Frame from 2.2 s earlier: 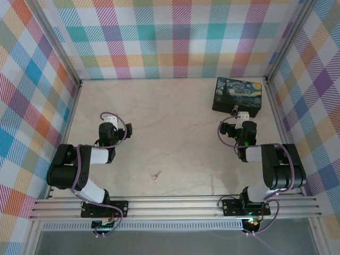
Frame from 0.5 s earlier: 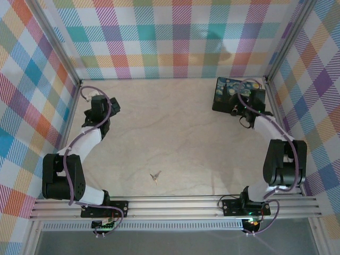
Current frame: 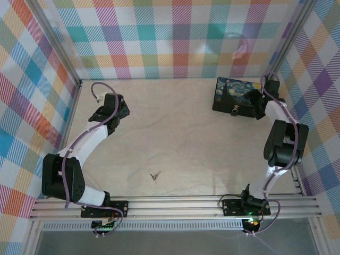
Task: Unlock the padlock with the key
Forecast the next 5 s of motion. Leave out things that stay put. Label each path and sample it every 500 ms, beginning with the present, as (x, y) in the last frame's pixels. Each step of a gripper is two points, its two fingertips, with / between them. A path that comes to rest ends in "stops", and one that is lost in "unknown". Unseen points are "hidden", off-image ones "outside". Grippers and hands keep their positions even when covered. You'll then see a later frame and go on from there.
Starry Night tin box: (237, 97) (235, 96) (203, 105) (172, 115) (159, 119) stops
small black padlock: (234, 111) (234, 110) (209, 118) (184, 126) (173, 130) stops
robot's left gripper: (103, 115)/(121, 107) (106, 112)/(125, 105) (108, 117)/(127, 111) (117, 124)/(135, 116) (124, 134)/(141, 126) (119, 147)/(137, 139) (118, 148)/(136, 141) (118, 149)/(136, 141) (118, 149)/(136, 142) (118, 152)/(136, 144) (128, 169)/(144, 159)
robot's right gripper: (247, 98)/(255, 112) (244, 100)/(249, 109) (210, 102)/(217, 107) (174, 115)/(185, 119) (181, 138)/(190, 139) (162, 173)/(168, 174) (149, 173)/(155, 174) (151, 178)/(158, 178) (154, 178)/(158, 178) (156, 178)/(156, 178) (157, 176)/(157, 176)

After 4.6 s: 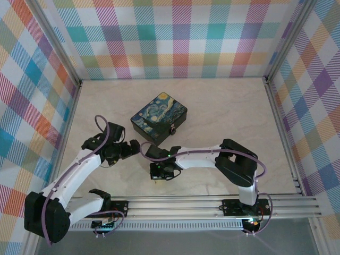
bunch of small keys: (156, 177) (156, 177) (158, 175) (161, 172) (165, 169) (169, 168) (170, 168) (171, 168) (171, 168) (168, 169) (167, 169)
robot's left gripper: (120, 157)/(137, 150) (131, 168)/(146, 158) (141, 167)/(152, 158) (147, 163)/(153, 157) (150, 161)/(156, 156) (148, 159)/(154, 154) (146, 159)/(153, 155) (145, 159)/(152, 154) (146, 158)/(153, 154) (149, 159)/(156, 155) (157, 162)/(162, 158)
robot's right gripper: (156, 178)/(156, 178) (158, 176)/(158, 176) (160, 171)/(160, 171) (161, 169)/(161, 169) (163, 164)/(163, 164) (171, 169)/(173, 169) (169, 166)/(174, 166) (171, 167)/(173, 167) (169, 167)/(173, 167) (170, 167)/(170, 167) (170, 169)/(170, 169)

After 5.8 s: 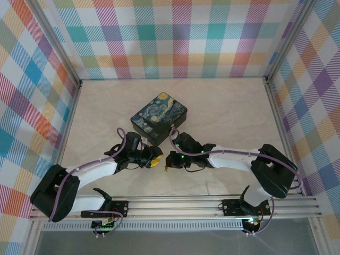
bunch of small keys: (166, 168) (171, 157) (170, 155) (168, 155) (168, 155) (167, 155) (167, 154) (171, 151) (175, 147) stops
robot's left gripper: (160, 160)/(164, 155) (160, 159)/(164, 155) (164, 158)/(168, 155) (165, 157)/(167, 154) (165, 157)/(167, 154) (165, 156)/(166, 155) (165, 155)/(165, 155) (168, 152)/(168, 152) (172, 148)/(172, 148) stops
robot's right gripper: (167, 163)/(167, 163) (172, 152)/(172, 152) (171, 150)/(171, 150) (169, 150)/(169, 150) (169, 151)/(169, 151) (168, 151)/(168, 151) (168, 151)/(171, 152) (177, 152)/(184, 152) (180, 151)/(184, 148) (177, 145)/(179, 143) (177, 145)/(177, 145)

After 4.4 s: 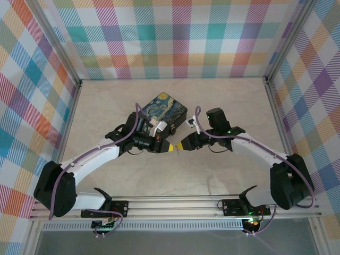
bunch of small keys: (176, 148) (177, 147) (177, 147) (180, 147) (180, 146) (179, 144) (178, 143) (178, 141) (177, 139) stops
robot's left gripper: (173, 149)/(173, 149) (174, 148)/(174, 148) (173, 147)/(173, 147) (166, 141)/(171, 141) (171, 145)/(175, 145) (173, 146)/(176, 145) (175, 145)/(175, 145) (176, 143)/(176, 143) (175, 139)/(175, 139) (171, 138)/(171, 138) (171, 139)/(171, 139)
robot's right gripper: (178, 146)/(181, 144) (177, 146)/(178, 145) (177, 145)/(177, 145) (182, 145)/(182, 145) (181, 142)/(181, 142) (180, 142)/(180, 142) (179, 141)/(179, 141) (181, 139)/(185, 138) (182, 137)/(186, 135) (175, 145)/(179, 140) (176, 142)/(180, 136)

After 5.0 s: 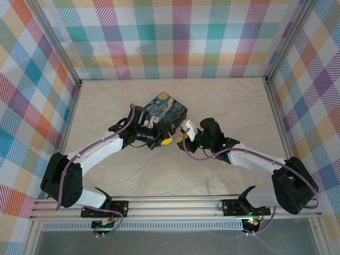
bunch of small keys: (175, 139) (174, 140) (171, 140) (169, 140) (167, 142) (167, 145) (166, 149) (166, 152) (166, 152) (166, 148) (166, 143)
robot's left gripper: (171, 139)/(171, 139) (171, 139)/(171, 139) (171, 139)/(171, 139) (167, 141)/(171, 136) (160, 137)/(164, 135) (165, 138)/(168, 138) (165, 140)/(168, 140) (164, 140)/(167, 140) (165, 139)/(166, 139) (164, 136)/(164, 136) (161, 132)/(161, 132)
robot's right gripper: (176, 142)/(180, 136) (173, 139)/(176, 134) (172, 138)/(173, 137) (171, 141)/(171, 141) (168, 150)/(168, 150) (168, 149)/(168, 149) (166, 149)/(166, 149) (164, 148)/(164, 148) (164, 148)/(164, 148) (166, 146)/(167, 144) (169, 134)/(173, 134)

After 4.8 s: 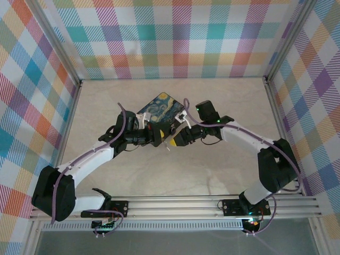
bunch of small keys: (166, 145) (165, 140) (163, 135) (162, 134) (161, 133) (161, 132) (161, 131) (160, 130) stops
robot's left gripper: (163, 134)/(163, 134) (160, 129)/(160, 129) (160, 128)/(160, 128) (160, 127)/(160, 127) (160, 126)/(160, 126) (160, 125)/(160, 125) (159, 124)/(159, 124) (159, 121)/(159, 121) stops
robot's right gripper: (170, 143)/(172, 141) (166, 131)/(169, 132) (164, 131)/(168, 134) (162, 130)/(164, 132) (161, 129)/(162, 130) (161, 129)/(162, 130) (160, 129)/(161, 130) (161, 129)/(161, 130) (161, 127)/(161, 128) stops

